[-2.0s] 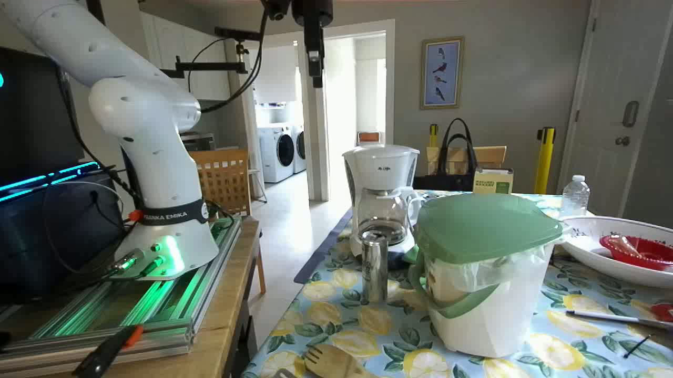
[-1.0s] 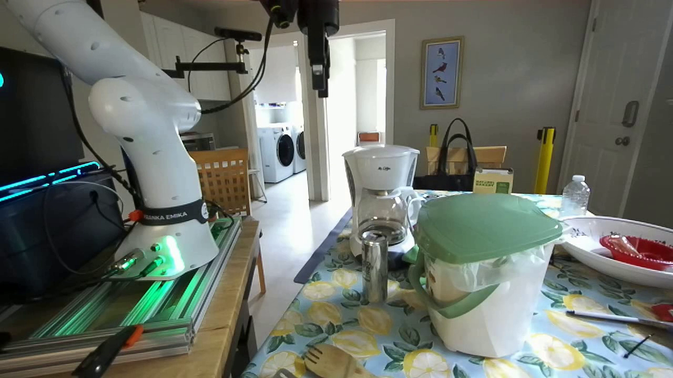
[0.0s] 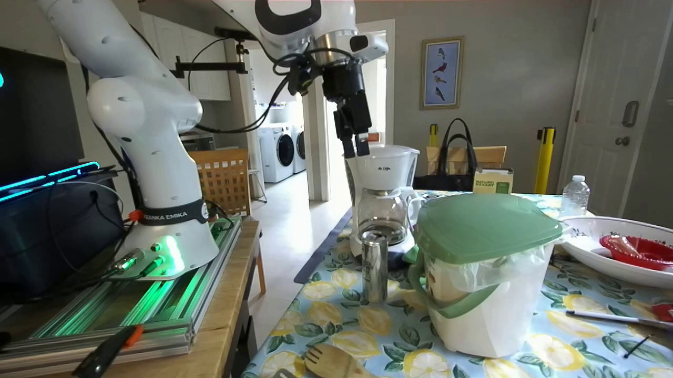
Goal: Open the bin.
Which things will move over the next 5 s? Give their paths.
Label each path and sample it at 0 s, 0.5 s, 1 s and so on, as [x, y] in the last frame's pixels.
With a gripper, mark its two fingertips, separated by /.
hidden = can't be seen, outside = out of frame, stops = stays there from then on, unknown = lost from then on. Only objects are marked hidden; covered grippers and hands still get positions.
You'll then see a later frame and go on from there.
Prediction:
gripper: [365, 155]/[352, 158] [366, 157]/[352, 160] [380, 163]/[361, 166] [402, 177]/[375, 182] [413, 185]/[381, 196] [410, 190]/[381, 202] [418, 196]/[388, 208] [422, 204]/[393, 215] [428, 207]/[398, 217] [438, 206]/[410, 216] [433, 214]/[406, 221]

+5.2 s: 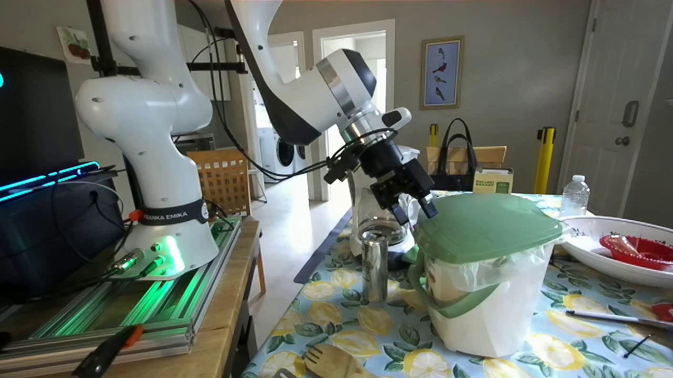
green bin lid: [485, 226] [485, 226] [485, 226] [486, 226] [486, 226] [486, 226] [487, 225] [490, 221] [495, 217] [495, 211] [492, 201]
gripper: [432, 216]/[405, 223] [436, 218]/[410, 225] [437, 222]/[411, 231] [439, 222]/[413, 232] [439, 221]/[414, 231] [439, 221]/[414, 231] [439, 218]/[415, 228] [441, 212]/[416, 223] [446, 201]/[421, 214] [451, 189]/[424, 204] [455, 176]/[429, 194]

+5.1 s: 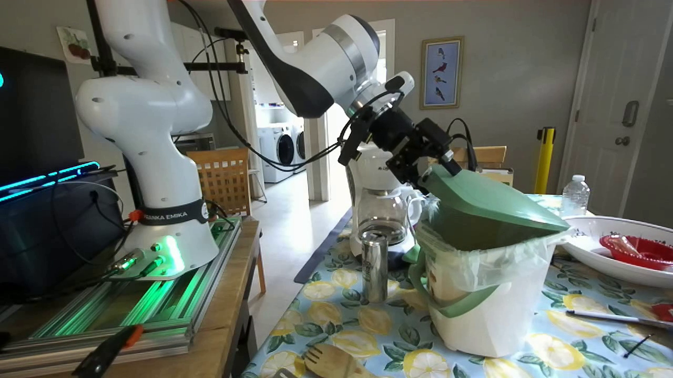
green bin lid: [492, 200] [497, 191] [508, 178] [521, 167] [533, 163] [541, 160] [544, 159] stops
gripper: [456, 173]/[430, 192] [463, 157]/[437, 179] [486, 133]/[456, 161] [510, 104]/[478, 140] [530, 81]/[496, 124] [546, 81]/[509, 124] [557, 78]/[518, 121] [568, 77]/[528, 121] [567, 77]/[528, 119] [551, 82]/[514, 120] [527, 61]/[496, 102]

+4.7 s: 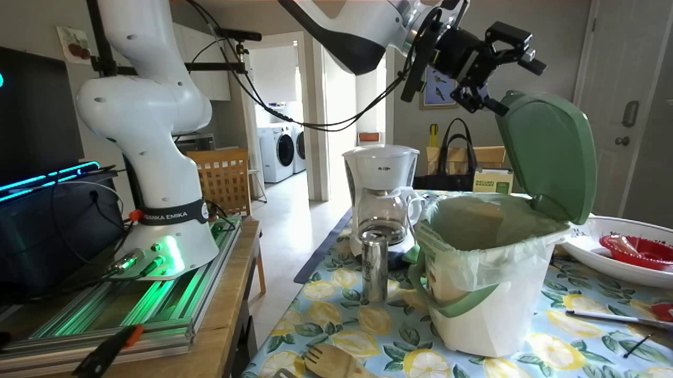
gripper: [542, 73]/[507, 112] [508, 70]/[479, 107] [459, 122]/[435, 140] [414, 151]/[396, 156] [384, 170]/[370, 170] [372, 202]/[356, 195] [381, 224]/[361, 212] [382, 236]/[359, 223] [392, 241]/[366, 228] [396, 249]/[369, 236] [388, 255]/[371, 246]

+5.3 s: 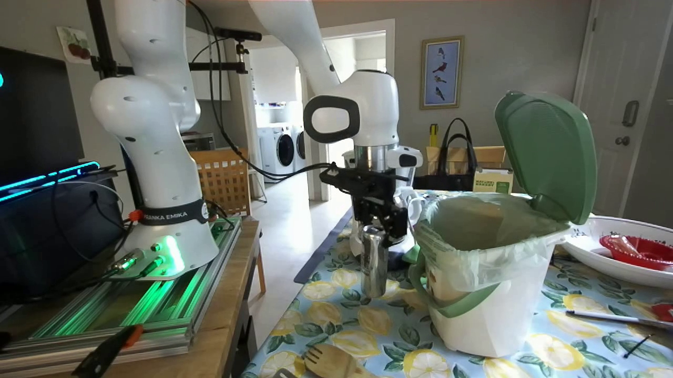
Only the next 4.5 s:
slim silver can: [374, 261] [386, 226] [398, 191] [413, 167] [435, 155] [450, 165] [452, 205] [451, 239] [452, 246] [452, 246]
gripper: [388, 249]/[372, 241] [400, 211]/[383, 207] [408, 173]/[391, 173] [425, 144]/[406, 148] [444, 128]/[425, 134] [461, 140]/[440, 146] [468, 149]/[442, 155] [474, 141]/[438, 150] [449, 148]/[422, 150] [415, 140]/[398, 140]

